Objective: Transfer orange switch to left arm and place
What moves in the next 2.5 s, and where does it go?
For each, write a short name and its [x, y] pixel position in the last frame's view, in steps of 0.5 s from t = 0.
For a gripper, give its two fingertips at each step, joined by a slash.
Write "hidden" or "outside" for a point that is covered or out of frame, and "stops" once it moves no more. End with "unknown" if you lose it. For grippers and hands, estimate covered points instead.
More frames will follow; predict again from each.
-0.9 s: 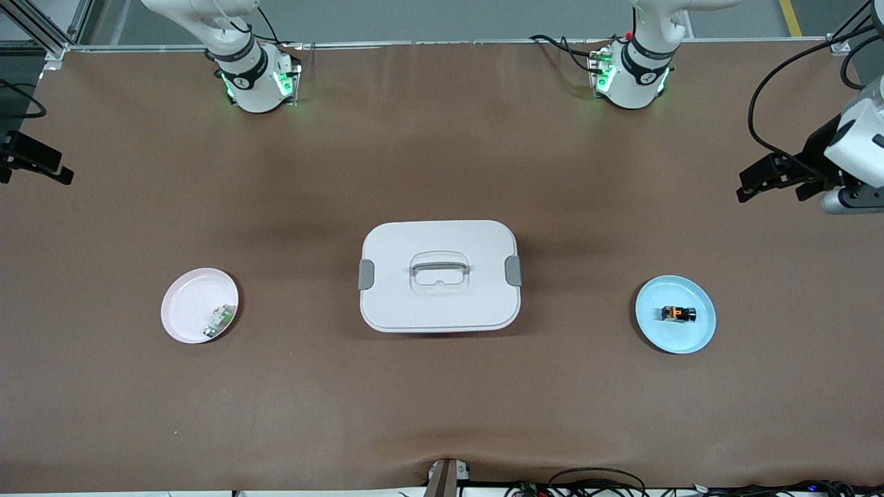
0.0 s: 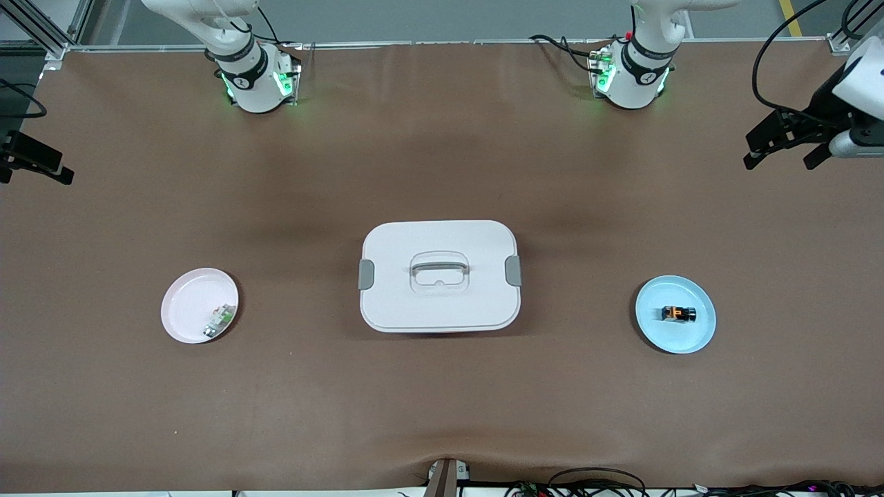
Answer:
robot's left gripper: [748, 166]/[803, 166] [752, 172]/[808, 174] [751, 196]/[806, 196] stops

